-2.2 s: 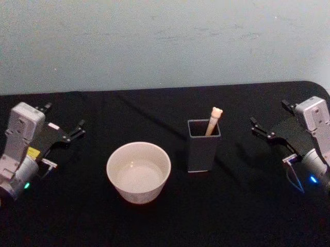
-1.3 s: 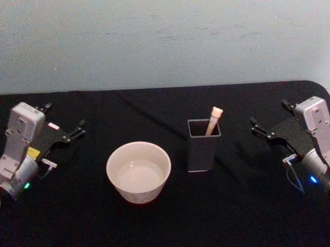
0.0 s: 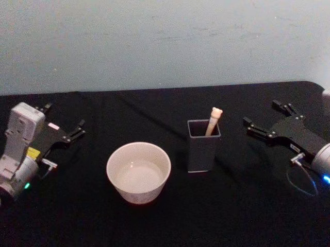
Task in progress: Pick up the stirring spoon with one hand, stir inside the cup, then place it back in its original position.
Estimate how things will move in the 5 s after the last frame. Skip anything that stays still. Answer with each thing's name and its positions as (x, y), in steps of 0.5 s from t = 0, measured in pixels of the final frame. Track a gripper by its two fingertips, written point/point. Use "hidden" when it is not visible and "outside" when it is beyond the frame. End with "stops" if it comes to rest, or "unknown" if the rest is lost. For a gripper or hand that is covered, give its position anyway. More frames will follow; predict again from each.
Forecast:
robot's right gripper: (247, 120)/(275, 103) (231, 129)/(255, 111) (217, 129)/(239, 112) (206, 124)/(228, 108) (204, 122)/(227, 107) (204, 121)/(226, 106) (204, 121)/(226, 106) (208, 118)/(222, 109) (213, 115)/(218, 112) stops

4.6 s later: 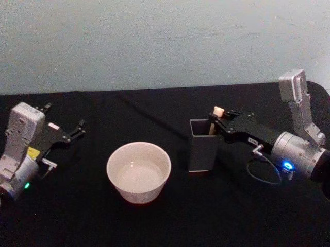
metal spoon with beige bear handle: (210, 137) (210, 137) (211, 126) (210, 106) (209, 85) (184, 98) (166, 117) (157, 138) (147, 154) (137, 160) (135, 149)
robot's right gripper: (213, 115)/(218, 112) (213, 115)/(218, 112) (215, 102)/(220, 99) (218, 83)/(224, 79) (218, 61)/(224, 58) (194, 67)/(199, 63) (169, 92)/(174, 88) (157, 116)/(161, 111) (146, 132)/(150, 126) (134, 142)/(138, 135) (129, 130)/(134, 124)

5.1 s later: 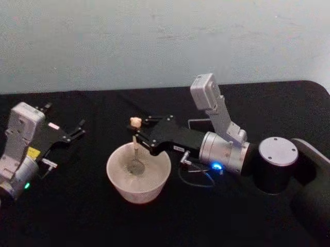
metal spoon with beige bear handle: (136, 147) (150, 143) (150, 160) (141, 166) (133, 155) (143, 142) (155, 151) (147, 165) (136, 160) (143, 142) (153, 148)
robot's right gripper: (131, 128)/(135, 122) (145, 122)/(150, 117) (153, 141)/(157, 134) (139, 149)/(142, 142) (128, 133)/(133, 127) (140, 120)/(144, 115) (155, 130)/(159, 124) (146, 149)/(150, 143) (130, 142)/(134, 136) (137, 120)/(142, 114) (152, 127)/(156, 122)

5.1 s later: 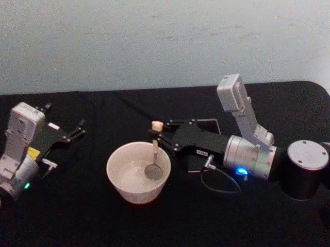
metal spoon with beige bear handle: (155, 151) (146, 163) (143, 152) (141, 141) (154, 148) (156, 140) (169, 113) (191, 96) (206, 98) (212, 107) (211, 121)
robot's right gripper: (153, 132)/(157, 126) (142, 144)/(146, 137) (126, 138)/(130, 132) (138, 120)/(143, 115) (152, 126)/(157, 121) (155, 117)/(160, 112) (168, 87)/(174, 83) (199, 66)/(204, 63) (224, 66)/(229, 63) (221, 82)/(226, 79) (214, 101)/(219, 99)

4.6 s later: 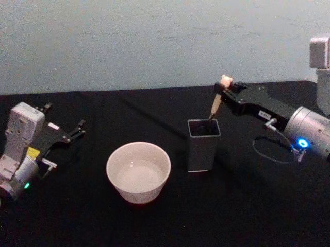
metal spoon with beige bear handle: (213, 109) (210, 123) (208, 135) stops
robot's right gripper: (219, 86)/(224, 83) (213, 105)/(219, 102) (211, 115)/(216, 112) (211, 116)/(216, 113) (210, 116)/(216, 112) (204, 118)/(221, 108) (220, 80)/(249, 70) (237, 97)/(270, 88) (235, 122)/(266, 112) stops

